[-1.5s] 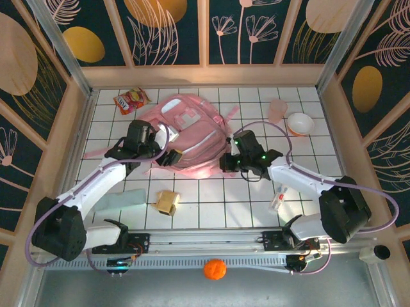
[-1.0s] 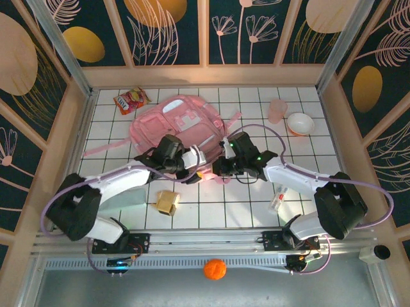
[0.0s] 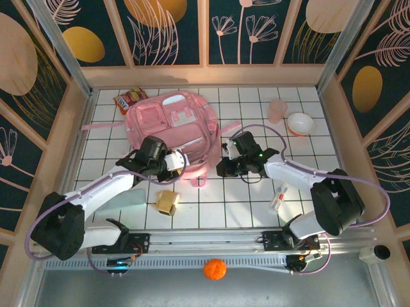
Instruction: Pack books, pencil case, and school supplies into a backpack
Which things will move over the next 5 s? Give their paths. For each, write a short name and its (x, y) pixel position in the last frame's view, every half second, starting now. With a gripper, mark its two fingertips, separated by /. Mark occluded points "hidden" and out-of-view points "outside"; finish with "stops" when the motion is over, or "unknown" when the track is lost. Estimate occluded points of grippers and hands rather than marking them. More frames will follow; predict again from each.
robot's left gripper: (177, 160)/(181, 172) (190, 166)/(193, 173) (189, 171)/(189, 171) (189, 170)/(189, 171) (189, 170)/(189, 171) (189, 170)/(189, 171) (189, 170)/(189, 171) (191, 166)/(191, 167) (193, 157)/(201, 172) (200, 160)/(200, 160) (195, 162)/(195, 162)
robot's right gripper: (216, 172)/(218, 172) (213, 163)/(219, 163) (205, 148)/(211, 150) (200, 154)/(205, 156) (198, 156)/(202, 158) (197, 158)/(200, 159) (202, 158)/(202, 158) (212, 151)/(212, 151) (208, 150)/(208, 150) (215, 149)/(215, 149) (218, 143)/(218, 143)

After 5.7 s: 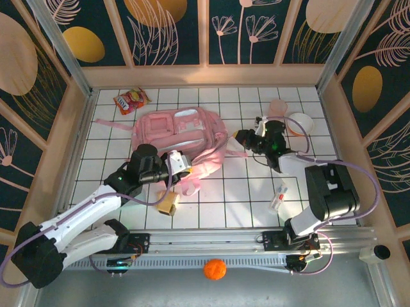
pink backpack: (179, 143) (183, 141) (186, 139) (186, 139) (185, 137) (185, 135) (185, 135) (185, 139) (184, 144) (190, 149) (190, 149)
robot's left gripper: (192, 166)/(192, 167) (191, 164)/(191, 165) (193, 132)/(201, 155) (187, 138)/(196, 159) (192, 143)/(199, 159) (193, 135)/(194, 135) (192, 120)/(192, 121) (192, 121)/(192, 121) (191, 135)/(191, 135) (193, 144)/(193, 144) (193, 143)/(193, 143)
robot's right gripper: (235, 134)/(235, 134) (235, 128)/(235, 128) (249, 110)/(255, 113) (238, 134)/(245, 135) (231, 143)/(238, 144) (229, 143)/(237, 144) (198, 155)/(206, 153) (199, 156)/(207, 154) (217, 137)/(227, 129) (206, 143)/(209, 126) (203, 141)/(203, 136)

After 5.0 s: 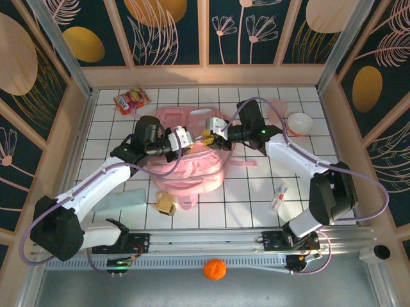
pink backpack: (190, 149) (189, 149) (188, 149) (187, 149) (185, 150) (182, 150) (180, 150) (181, 148) (185, 141) (188, 136) (187, 137)
robot's left gripper: (193, 143)/(193, 143) (197, 135)/(201, 148) (203, 137)/(206, 147) (197, 145)/(197, 146) (193, 144)/(193, 145) (193, 144)/(194, 145) (193, 140)/(193, 142) (192, 132)/(193, 133) (202, 116)/(203, 116) (208, 109)/(209, 109) (205, 120)/(206, 120)
robot's right gripper: (203, 141)/(203, 136) (204, 140)/(204, 140) (204, 142)/(204, 142) (216, 146)/(217, 135) (228, 152)/(231, 143) (212, 153)/(213, 144) (213, 148)/(213, 148) (210, 142)/(210, 142) (213, 133)/(213, 133) (216, 127)/(216, 127) (219, 133)/(219, 133)

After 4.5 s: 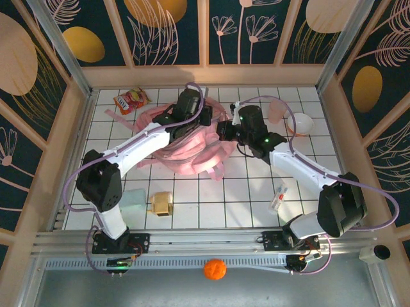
pink backpack: (188, 136) (187, 137) (187, 138) (186, 139) (186, 139) (186, 138) (189, 140) (197, 145) (196, 145) (194, 144) (193, 142)
robot's left gripper: (208, 109)/(209, 109) (205, 120)/(206, 120) (207, 120)/(208, 121) (207, 117)/(208, 117) (207, 117)/(208, 117) (205, 113)/(206, 113) (209, 117)/(210, 118) (214, 128)/(214, 129) (204, 124)/(209, 133) (176, 132)/(186, 134) (178, 158)/(187, 158)
robot's right gripper: (216, 127)/(216, 127) (219, 133)/(219, 133) (213, 142)/(213, 142) (209, 146)/(211, 145) (207, 144)/(211, 142) (208, 144)/(208, 144) (222, 129)/(228, 129) (217, 128)/(221, 135) (210, 133)/(211, 133) (207, 134)/(207, 135) (203, 135)/(203, 135)

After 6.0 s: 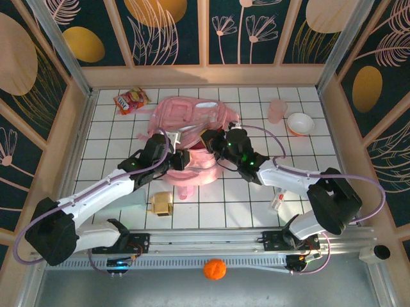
pink backpack: (191, 140) (193, 140) (195, 140) (197, 141) (198, 141) (198, 139) (202, 139) (207, 140) (209, 141) (206, 134) (204, 129)
robot's left gripper: (188, 155)/(190, 155) (187, 156)/(187, 156) (171, 157)/(171, 157) (165, 153)/(165, 153) (174, 156)/(175, 156) (176, 155)/(176, 155) (176, 149)/(176, 149) (165, 141)/(165, 141) (159, 127)/(170, 129) (157, 122)/(172, 126) (145, 152)/(159, 138)
robot's right gripper: (200, 134)/(200, 134) (201, 135)/(202, 136) (209, 129)/(209, 130) (211, 122)/(211, 122) (200, 122)/(203, 129) (193, 129)/(193, 130) (210, 119)/(210, 119) (212, 119)/(212, 119) (212, 110)/(213, 110) (205, 109)/(206, 109) (218, 118)/(228, 126)

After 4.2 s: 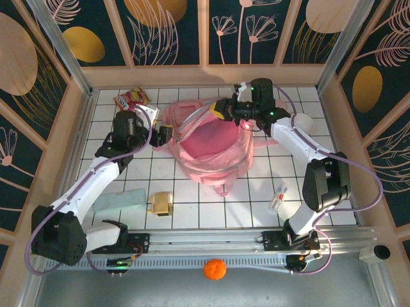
pink backpack: (209, 141) (204, 130) stops
light blue pencil case: (120, 200) (120, 200) (120, 200) (120, 200) (120, 200) (120, 198) (129, 168) (144, 132) (159, 124) (166, 123) (167, 123)
robot's left gripper: (157, 121)/(172, 127) (153, 131)/(169, 128) (139, 164)/(150, 144) (133, 197)/(137, 173) (133, 210)/(139, 189) (137, 203)/(141, 189) (141, 180)/(147, 167) (149, 148)/(159, 143) (163, 145)/(173, 148) stops
robot's right gripper: (211, 109)/(211, 110) (207, 107)/(213, 114) (221, 122)/(232, 129) (214, 138)/(226, 144) (212, 137)/(223, 143) (211, 139)/(222, 144) (210, 137)/(220, 142) (195, 126)/(204, 130) (173, 124)/(182, 126) (164, 126)/(174, 127) (166, 127)/(170, 127)

